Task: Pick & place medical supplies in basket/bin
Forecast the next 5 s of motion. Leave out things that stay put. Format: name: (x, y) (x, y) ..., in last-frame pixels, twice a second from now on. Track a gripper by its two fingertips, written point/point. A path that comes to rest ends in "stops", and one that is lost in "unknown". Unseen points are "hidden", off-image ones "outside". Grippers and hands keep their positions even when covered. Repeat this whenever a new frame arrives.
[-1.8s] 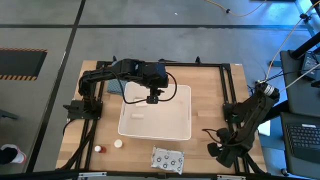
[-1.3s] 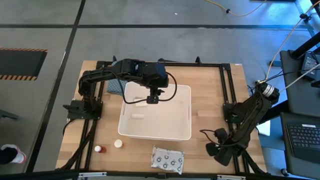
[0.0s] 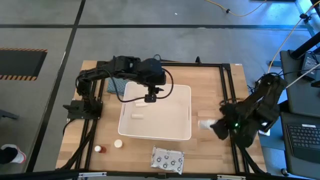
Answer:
white pill bottle: (207, 125) (186, 109) (174, 100) hidden hidden hidden hidden (170, 113) stops
robot's left gripper: (164, 84)/(163, 90) (155, 75)/(155, 81) (144, 66)/(145, 73) (144, 69)/(145, 75) (144, 70)/(145, 76) (144, 72)/(145, 78) (143, 73)/(144, 79) (136, 89)/(136, 95) (126, 118)/(127, 125) (98, 142)/(104, 145) (96, 145)/(103, 147)
robot's right gripper: (211, 126)/(216, 122) (193, 105)/(195, 97) (175, 111)/(174, 104) (171, 117)/(169, 111) (172, 116)/(171, 110) (172, 117)/(171, 109) (166, 114)/(164, 104) (171, 104)/(171, 92) (185, 93)/(187, 81) (186, 84)/(189, 72) (187, 80)/(191, 69)

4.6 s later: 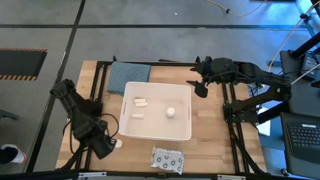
red bottle with white cap: hidden hidden hidden hidden hidden hidden (128, 123) (154, 107) (158, 105) (159, 108) hidden
robot's left gripper: (95, 143)/(102, 146) (96, 146)/(103, 148) (95, 149)/(101, 152) (94, 148)/(100, 151) (97, 148)/(101, 150) (109, 145)/(112, 147) (120, 121)/(121, 124) (148, 101)/(148, 105) (156, 99)/(155, 104) (159, 104)/(157, 108) (161, 108)/(160, 112)

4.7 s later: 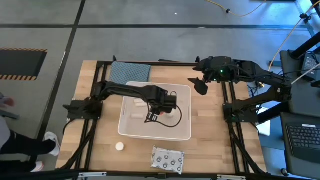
robot's left gripper: (160, 106)/(158, 110) (163, 108)/(161, 112) (164, 107)/(162, 113) (167, 102)/(164, 109) (153, 90)/(153, 97) (131, 117)/(130, 125) (111, 141)/(114, 149) (103, 145)/(108, 150) (106, 145)/(112, 154) (107, 147)/(114, 154) (113, 146)/(121, 152)

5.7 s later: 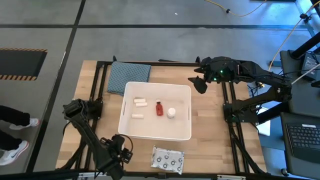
amber pill bottle with white cap: (120, 147) (120, 147) hidden hidden hidden hidden (137, 132) (165, 109) hidden hidden hidden
robot's left gripper: (116, 143)/(124, 148) (115, 144)/(124, 148) (116, 141)/(124, 145) (118, 140)/(126, 144) (118, 140)/(124, 143) (119, 149)/(123, 155) (135, 126)/(137, 134) (165, 104)/(166, 111) (171, 111)/(171, 118) (173, 115)/(173, 121) (172, 116)/(173, 122)

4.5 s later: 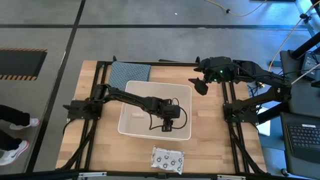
robot's left gripper: (173, 115)/(173, 121) (172, 116)/(173, 122) (171, 117)/(171, 124) (170, 117)/(171, 124) (168, 111)/(168, 119) (151, 109)/(150, 118) (130, 134)/(130, 134) (107, 153)/(107, 153) (120, 167)/(120, 167) (150, 168)/(150, 168) (153, 165)/(153, 165)
robot's right gripper: (189, 80)/(194, 70) (189, 80)/(194, 70) (189, 80)/(194, 70) (189, 80)/(194, 71) (189, 80)/(194, 71) (195, 87)/(201, 79) (198, 106)/(204, 99) (204, 141)/(211, 134) (202, 155)/(210, 147) (195, 163)/(203, 156) (186, 165)/(194, 159)

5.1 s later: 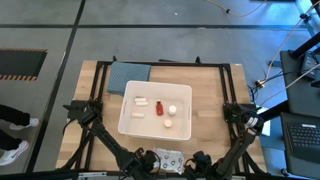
white printed medical packet: (167, 160) (168, 159) (169, 158) (169, 157) (168, 156) (168, 155) (168, 157) (171, 154) (166, 126) (164, 113) (163, 123)
robot's left gripper: (154, 165)/(154, 165) (154, 162)/(154, 162) (156, 163)/(156, 163) (157, 162)/(157, 162) (157, 161)/(157, 161) (157, 162)/(157, 162) (152, 168)/(153, 172) (147, 172)/(147, 178) (145, 160)/(144, 167) (138, 155)/(138, 161) (137, 146)/(137, 152)
robot's right gripper: (184, 165)/(192, 160) (177, 167)/(184, 163) (173, 165)/(180, 161) (172, 164)/(178, 158) (171, 162)/(175, 158) (172, 161)/(174, 158) (173, 163)/(175, 160) (178, 165)/(179, 160) (177, 131)/(178, 125) (173, 116)/(174, 111) (171, 126)/(171, 121)

